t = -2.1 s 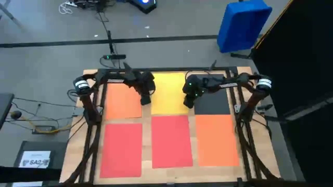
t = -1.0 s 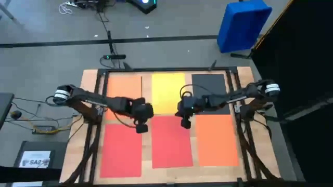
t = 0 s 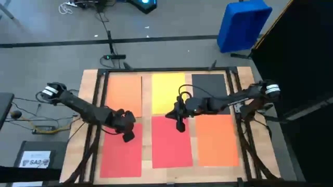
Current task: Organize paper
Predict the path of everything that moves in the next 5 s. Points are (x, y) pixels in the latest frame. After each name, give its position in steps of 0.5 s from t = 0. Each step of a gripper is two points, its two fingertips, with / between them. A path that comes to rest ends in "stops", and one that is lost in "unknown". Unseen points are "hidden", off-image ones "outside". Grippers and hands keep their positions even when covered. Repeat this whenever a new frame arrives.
robot's left gripper: (132, 127)/(132, 127) (135, 116)/(135, 118) (136, 111)/(137, 116) (138, 112)/(139, 118) (138, 113)/(139, 119) (140, 112)/(141, 118) (140, 113)/(141, 117) (140, 113)/(141, 117) stops
robot's right gripper: (165, 116)/(165, 116) (157, 118)/(157, 118) (157, 111)/(157, 111) (157, 112)/(157, 112) (157, 112)/(157, 112) (157, 112)/(157, 112) (157, 112)/(157, 112) (154, 114)/(154, 114) (147, 122)/(147, 121) (147, 119)/(146, 116) (147, 119)/(146, 115)

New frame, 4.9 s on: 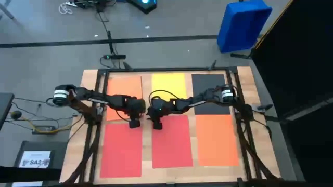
orange paper sheet: (124, 98) (125, 98) (125, 98) (126, 98) (127, 99) (131, 99) (133, 99) stops
robot's left gripper: (139, 116)/(139, 116) (140, 112)/(140, 112) (140, 112)/(140, 112) (140, 113)/(140, 113) (140, 113)/(140, 113) (142, 113)/(142, 113) (143, 112)/(143, 112) (138, 109)/(138, 111) (130, 108)/(131, 112) (125, 111)/(128, 116) (122, 109)/(125, 114)
robot's right gripper: (147, 119)/(146, 116) (147, 115)/(147, 112) (146, 111)/(145, 106) (143, 113)/(143, 105) (142, 114)/(142, 106) (142, 113)/(142, 107) (142, 111)/(142, 110) stops

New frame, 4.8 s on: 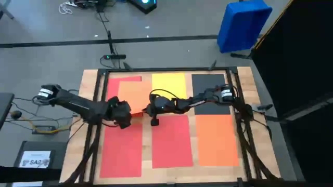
orange paper sheet: (134, 98) (133, 97) (133, 97) (137, 99) (145, 104) (147, 104) (147, 104) (147, 104) (148, 103) stops
robot's left gripper: (124, 108)/(127, 114) (123, 109)/(124, 111) (125, 107)/(125, 107) (131, 100)/(131, 100) (142, 99)/(142, 99) (145, 100)/(145, 100) (145, 100)/(145, 100) (144, 100)/(144, 100) (144, 99)/(144, 99) (123, 89)/(125, 92) (127, 112)/(130, 119)
robot's right gripper: (142, 111)/(142, 111) (140, 110)/(140, 110) (139, 106)/(139, 106) (148, 97)/(148, 97) (163, 94)/(163, 94) (175, 98)/(175, 96) (167, 104)/(168, 94) (157, 106)/(157, 98) (156, 101)/(156, 101) (156, 99)/(156, 99) (157, 96)/(157, 96)

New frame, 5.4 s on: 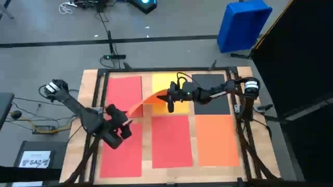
orange paper sheet: (151, 102) (151, 102) (152, 103) (153, 103) (154, 103) (157, 104) (162, 102) (175, 117) (186, 126) (193, 134) (197, 142)
red paper sheet: (171, 141) (171, 141) (171, 141) (171, 141) (171, 141) (171, 141) (171, 141) (173, 145) (177, 151) (179, 154) (180, 155)
robot's left gripper: (128, 112)/(132, 119) (127, 106)/(132, 111) (127, 105)/(133, 110) (133, 109)/(137, 115) (136, 109)/(141, 114) (138, 108)/(138, 109) (145, 108)/(145, 108) (159, 121)/(159, 121) (171, 123)/(171, 123) (176, 123)/(176, 123) (184, 126)/(184, 126)
robot's right gripper: (157, 96)/(157, 96) (157, 97)/(157, 97) (157, 97)/(157, 97) (157, 98)/(157, 98) (157, 97)/(157, 97) (156, 95)/(156, 95) (168, 97)/(168, 97) (187, 115)/(187, 115) (195, 124)/(195, 124) (206, 129)/(206, 129) (217, 132)/(217, 132)

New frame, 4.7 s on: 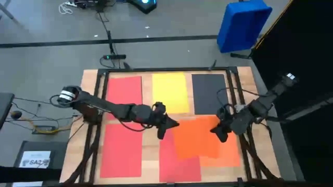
orange paper sheet: (196, 138) (198, 145) (199, 152) (197, 154) (195, 154) (193, 155) (196, 154) (194, 154) (194, 154) (198, 151) (200, 150)
red paper sheet: (180, 155) (180, 155) (180, 155) (179, 154) (178, 153) (178, 152) (177, 151) (176, 151) (176, 150) (175, 149) (172, 146)
orange paper sheet: (217, 141) (217, 141) (217, 141) (217, 141) (217, 141) (217, 141) (218, 141) (211, 141) (207, 141) (211, 141) (213, 141)
robot's left gripper: (179, 124)/(179, 124) (183, 127)/(183, 127) (177, 132)/(177, 132) (169, 141)/(169, 141) (166, 138)/(166, 138) (164, 137)/(164, 137) (163, 137)/(163, 137) (161, 136)/(161, 136) (161, 136)/(161, 136) (160, 135)/(160, 135) (157, 131)/(157, 131)
robot's right gripper: (211, 132)/(211, 132) (223, 132)/(223, 132) (231, 129)/(231, 129) (212, 134)/(212, 134) (196, 144)/(195, 141) (194, 141)/(193, 136) (205, 137)/(204, 132) (192, 139)/(191, 135) (191, 136)/(189, 132) (201, 132)/(200, 128) (206, 130)/(205, 125)

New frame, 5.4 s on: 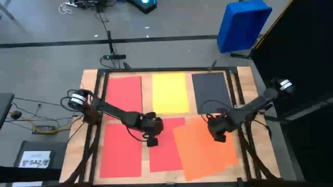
robot's left gripper: (159, 132)/(159, 132) (172, 141)/(172, 141) (179, 141)/(179, 141) (183, 135)/(183, 135) (185, 130)/(185, 130) (178, 122)/(178, 122) (166, 124)/(166, 124) (161, 126)/(161, 126) stops
robot's right gripper: (216, 129)/(216, 124) (225, 130)/(226, 126) (228, 133)/(228, 131) (227, 134)/(227, 134) (226, 132)/(226, 132) (214, 130)/(214, 130) (191, 132)/(191, 129) (192, 133)/(191, 130) (201, 129)/(200, 125) (183, 132)/(183, 129) (176, 138)/(175, 134)

